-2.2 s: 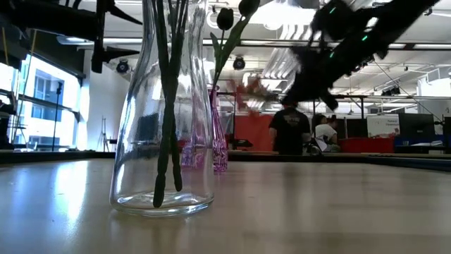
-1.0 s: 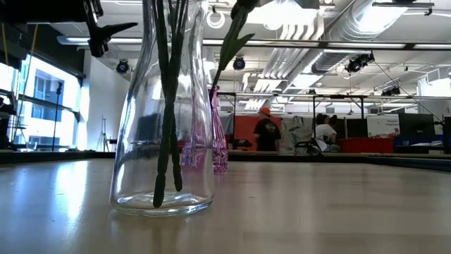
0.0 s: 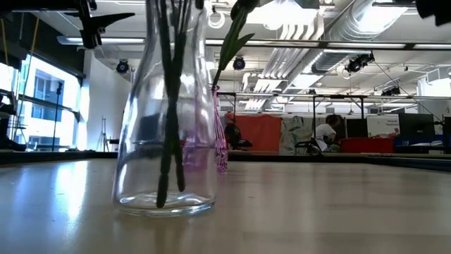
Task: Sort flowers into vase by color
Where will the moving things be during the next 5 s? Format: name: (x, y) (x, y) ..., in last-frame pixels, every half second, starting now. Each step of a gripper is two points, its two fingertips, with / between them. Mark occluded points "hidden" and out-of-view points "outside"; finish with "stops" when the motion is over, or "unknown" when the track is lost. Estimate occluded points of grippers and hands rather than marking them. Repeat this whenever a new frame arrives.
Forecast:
clear glass vase: (169, 108) (180, 109) (191, 110) (195, 110) stops
red flower with green stem: (199, 4) (203, 27) (206, 51) (209, 95) stops
robot's left gripper: (137, 17)/outside (139, 22)/outside (139, 24)/outside (139, 24)/outside (140, 24)/outside (139, 4)/outside outside outside (121, 7)/(121, 6) (124, 22)/(124, 22) (125, 25)/(125, 25)
robot's right gripper: outside outside outside outside outside outside outside outside outside outside (382, 10)/(382, 10)

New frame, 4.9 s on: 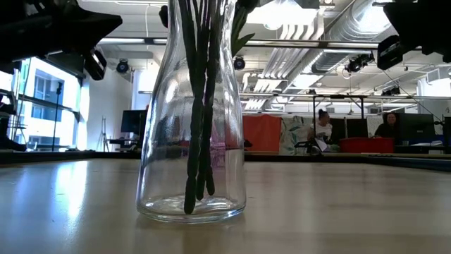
robot's left gripper: (125, 24)/(125, 24) (125, 27)/(125, 27) (125, 27)/(125, 27) (125, 27)/(125, 27) (111, 9)/(111, 9) (105, 1)/(105, 1) (106, 2)/(106, 2) (118, 42)/(117, 42) (117, 60)/(117, 60) stops
robot's right gripper: (386, 9)/(386, 9) (383, 37)/(383, 37) (370, 51)/(370, 51) stops

